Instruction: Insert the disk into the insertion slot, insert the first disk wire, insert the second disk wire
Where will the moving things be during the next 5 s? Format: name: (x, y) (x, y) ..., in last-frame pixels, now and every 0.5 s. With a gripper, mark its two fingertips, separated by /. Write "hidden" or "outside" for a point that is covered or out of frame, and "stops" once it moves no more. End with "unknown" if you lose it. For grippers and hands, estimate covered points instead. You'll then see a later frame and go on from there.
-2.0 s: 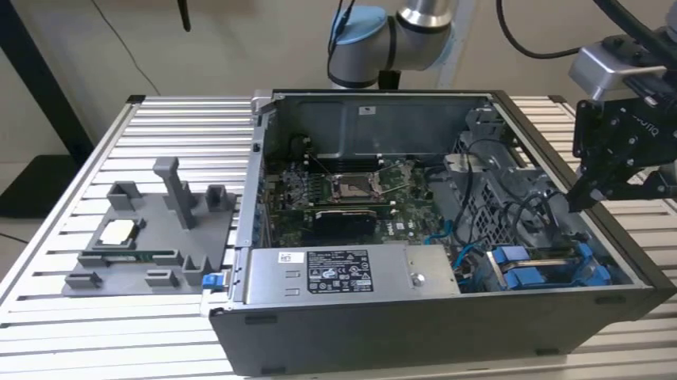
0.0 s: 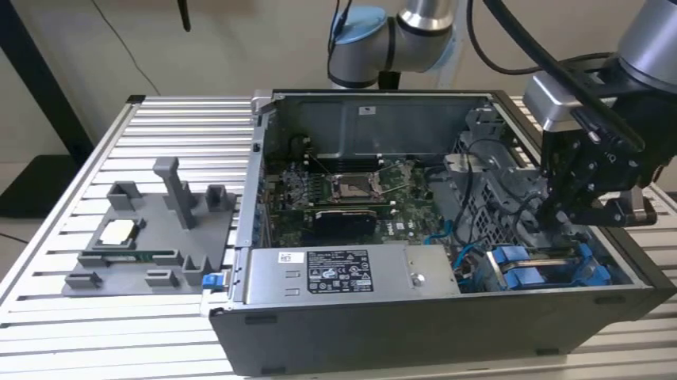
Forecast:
gripper: (547, 222)/(549, 226) (545, 229)/(548, 233) (548, 233)/(551, 237) (547, 236)/(550, 240) (549, 238)/(551, 242) (549, 239)/(552, 243) (547, 242)/(549, 246) (546, 243)/(549, 248) (548, 235)/(554, 246) (550, 232)/(556, 243) (553, 231)/(559, 242)

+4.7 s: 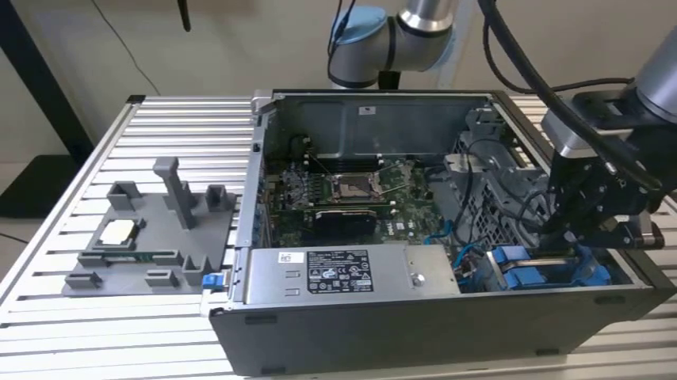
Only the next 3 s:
gripper: (552, 232)/(558, 243) (556, 228)/(562, 238) (564, 216)/(570, 227) (571, 207)/(578, 218) (576, 199)/(583, 210) stops

